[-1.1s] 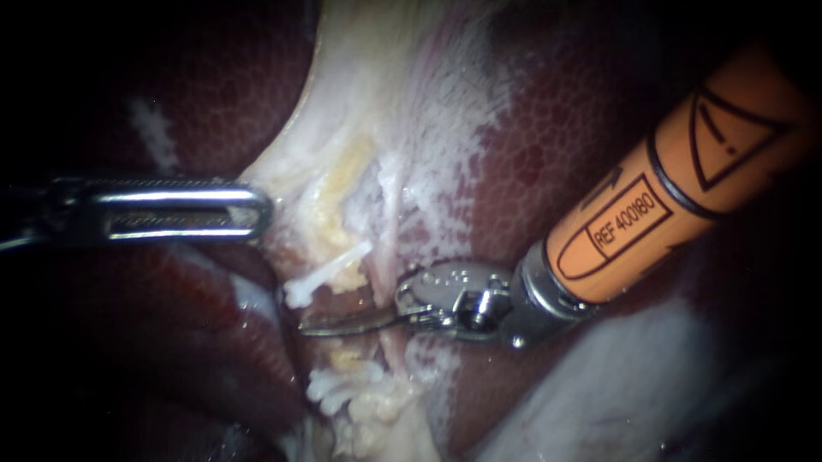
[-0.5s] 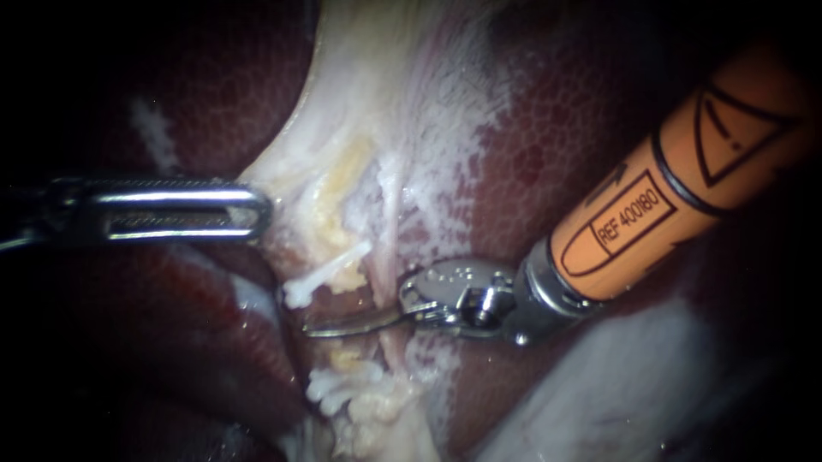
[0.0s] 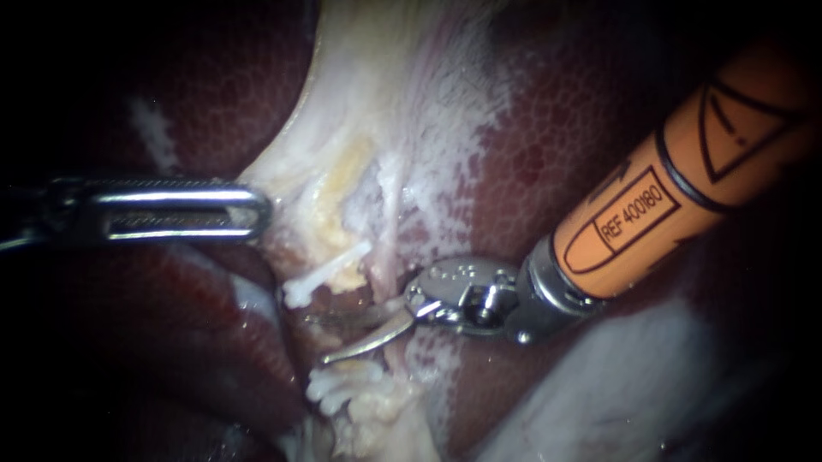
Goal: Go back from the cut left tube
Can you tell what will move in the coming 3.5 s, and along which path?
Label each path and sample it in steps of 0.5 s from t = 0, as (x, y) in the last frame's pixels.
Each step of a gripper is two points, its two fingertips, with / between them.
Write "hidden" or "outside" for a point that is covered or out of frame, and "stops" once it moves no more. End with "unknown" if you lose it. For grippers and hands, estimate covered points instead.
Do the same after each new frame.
pale gallbladder tissue: (357, 139) (357, 139) (357, 139) (357, 139) (357, 138) (360, 137) (372, 134) (389, 130)
white surgical clip: (324, 275) (322, 273) (322, 272) (323, 272) (325, 272) (329, 271) (348, 270) (381, 271)
left gripper: (266, 205)/(265, 222) (265, 201)/(263, 218) (265, 201)/(263, 218) (266, 201)/(265, 218) (268, 201)/(267, 218) (274, 202)/(272, 218) (294, 207)/(293, 223) (337, 222)/(335, 239)
right gripper (scissors): (312, 321)/(321, 361) (352, 320)/(367, 362) (453, 272)/(475, 320) (474, 245)/(495, 313) (486, 228)/(506, 310) (487, 228)/(505, 311) (493, 224)/(511, 307) (496, 221)/(515, 304)

